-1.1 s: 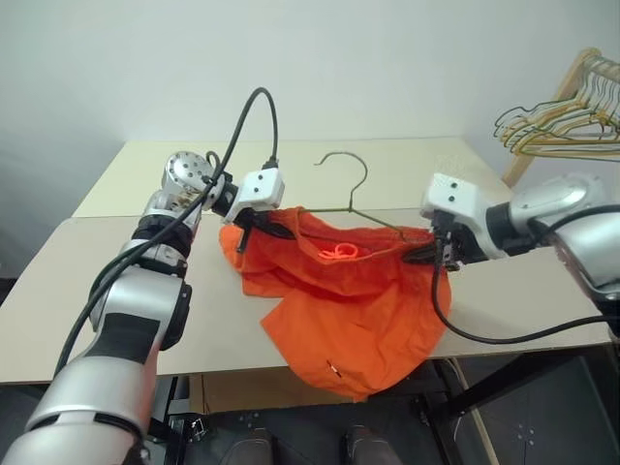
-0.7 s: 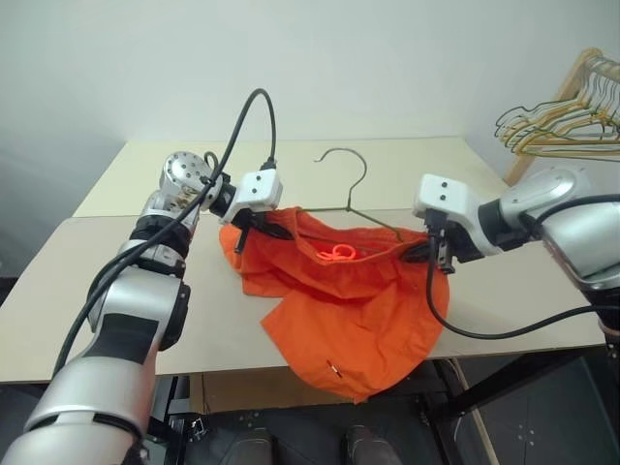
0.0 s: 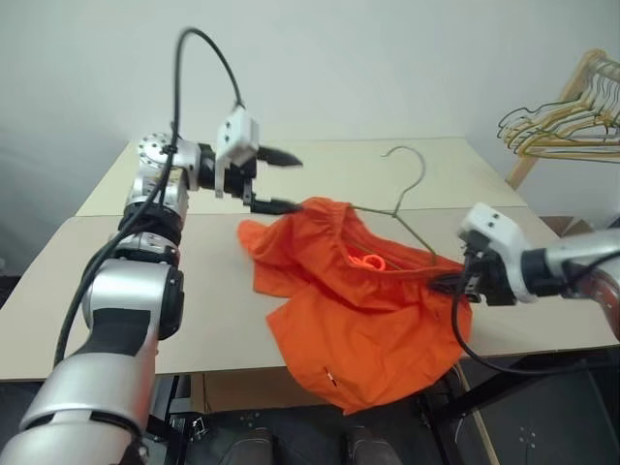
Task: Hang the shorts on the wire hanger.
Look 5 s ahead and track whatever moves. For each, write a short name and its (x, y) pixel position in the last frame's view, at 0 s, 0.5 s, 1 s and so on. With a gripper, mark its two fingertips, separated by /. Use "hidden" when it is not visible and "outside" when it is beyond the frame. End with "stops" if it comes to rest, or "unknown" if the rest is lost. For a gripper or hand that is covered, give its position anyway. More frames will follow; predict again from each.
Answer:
orange shorts: (358, 303) (441, 299) (547, 283) (569, 298) (579, 317) (584, 328) (586, 332) (589, 349) (591, 380) (592, 412) (595, 427)
wire hanger: (384, 224) (527, 238) hidden hidden hidden hidden hidden hidden hidden hidden hidden
left gripper: (303, 164)/(303, 207) (315, 120)/(341, 151) (336, 101)/(365, 130) (338, 107)/(365, 138) (339, 114)/(365, 147) (346, 135)/(363, 175) (350, 144)/(365, 189) (344, 148)/(359, 192) (313, 167)/(332, 210) (282, 185)/(304, 227) (270, 193)/(294, 235)
right gripper: (426, 283)/(428, 287) (521, 309)/(524, 315) outside outside outside outside outside outside outside (431, 205)/(398, 244) (430, 205)/(397, 242)

